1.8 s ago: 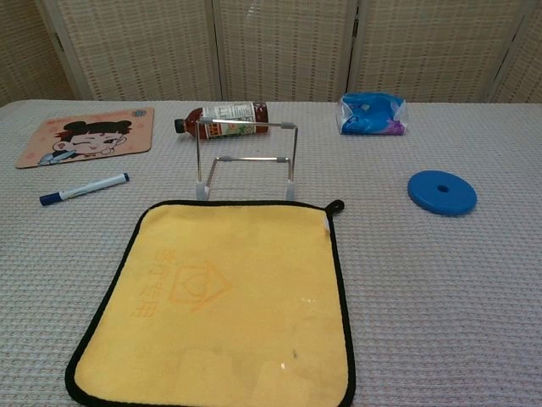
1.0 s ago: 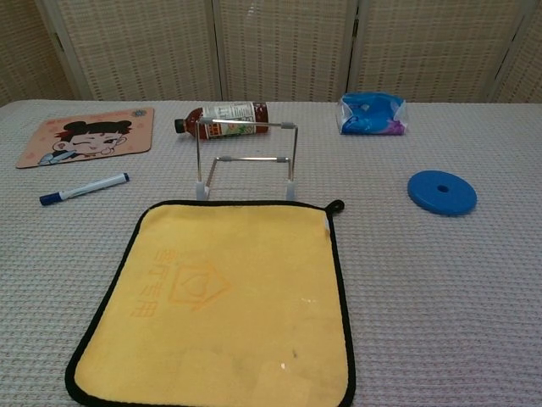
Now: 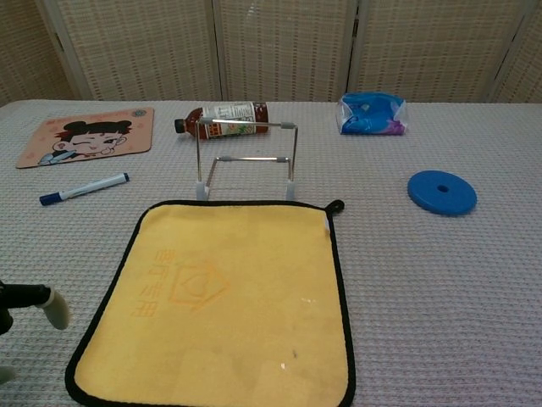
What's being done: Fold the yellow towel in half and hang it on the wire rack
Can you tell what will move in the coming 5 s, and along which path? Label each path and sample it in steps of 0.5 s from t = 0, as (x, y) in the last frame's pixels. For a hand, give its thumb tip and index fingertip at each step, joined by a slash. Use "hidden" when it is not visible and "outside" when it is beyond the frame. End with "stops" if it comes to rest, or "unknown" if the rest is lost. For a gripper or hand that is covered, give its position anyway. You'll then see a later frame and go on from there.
yellow towel with dark backing: (224, 302) (224, 302) (224, 302) (224, 302) (224, 302) (224, 302) (224, 302) (224, 302) (222, 300) (222, 289) (224, 267)
left hand: (13, 372)/(64, 326) (49, 393)/(92, 350) (80, 399)/(113, 363) (85, 388)/(101, 366) (89, 380)/(90, 368) (88, 378)/(87, 366) (87, 377)/(86, 365) (81, 376)/(80, 365) (72, 367)/(72, 356) (71, 340)/(72, 328) (87, 288)/(87, 276)
right hand: outside outside outside outside outside (454, 365)/(407, 325) (385, 402)/(359, 377) (351, 405)/(332, 390) (334, 395)/(322, 381) (324, 357)/(318, 344) (322, 291)/(317, 277)

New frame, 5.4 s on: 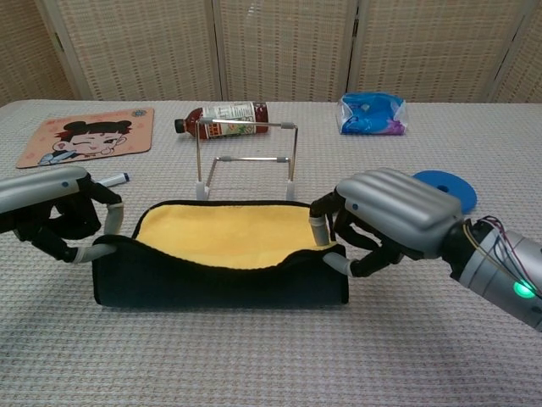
yellow towel with dark backing: (224, 258) (228, 251) (231, 248) (232, 245) (234, 242) stops
left hand: (113, 248)/(110, 238) (127, 232)/(123, 222) (133, 222)/(132, 212) (135, 215)/(136, 206) (130, 209)/(144, 182) (110, 202)/(133, 158) (83, 193)/(108, 142) (65, 191)/(92, 138) (58, 196)/(86, 142) (54, 196)/(81, 142) (55, 197)/(82, 144)
right hand: (325, 257)/(323, 244) (329, 239)/(328, 227) (329, 229)/(328, 218) (326, 225)/(325, 214) (324, 220)/(324, 209) (324, 214)/(314, 191) (324, 206)/(299, 163) (341, 215)/(317, 190) (359, 249)/(332, 224) (343, 245)/(316, 225) (338, 246)/(314, 228)

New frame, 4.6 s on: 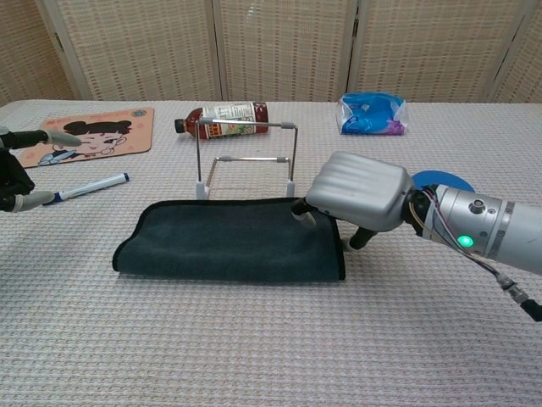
yellow towel with dark backing: (235, 242) (235, 242) (235, 242) (233, 241) (222, 233) (213, 181) (249, 129) (240, 113) (237, 116) (235, 124) (233, 147)
left hand: (53, 196)/(80, 142) (55, 197)/(82, 144) (54, 198)/(81, 146) (53, 198)/(80, 145) (46, 189)/(74, 135) (40, 186)/(71, 128) (41, 194)/(73, 136) (31, 202)/(65, 143) (24, 206)/(57, 148) (22, 209)/(55, 153) (22, 205)/(54, 148)
right hand: (339, 244)/(312, 225) (338, 246)/(314, 228) (332, 246)/(310, 232) (323, 242)/(305, 230) (303, 210)/(286, 196) (275, 114)/(252, 92) (273, 29)/(254, 15) (263, 17)/(247, 0) (266, 31)/(251, 9) (272, 56)/(254, 31) (277, 77)/(234, 14)

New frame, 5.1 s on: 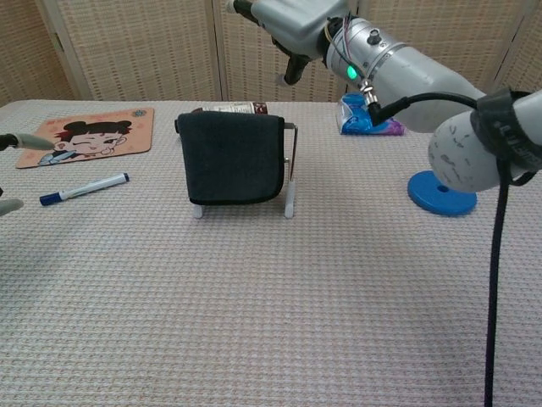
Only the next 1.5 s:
left hand: (22, 203)/(53, 147) (4, 176)/(33, 121) outside outside
right hand: (278, 81)/(229, 8) (388, 53)/(357, 3) outside outside

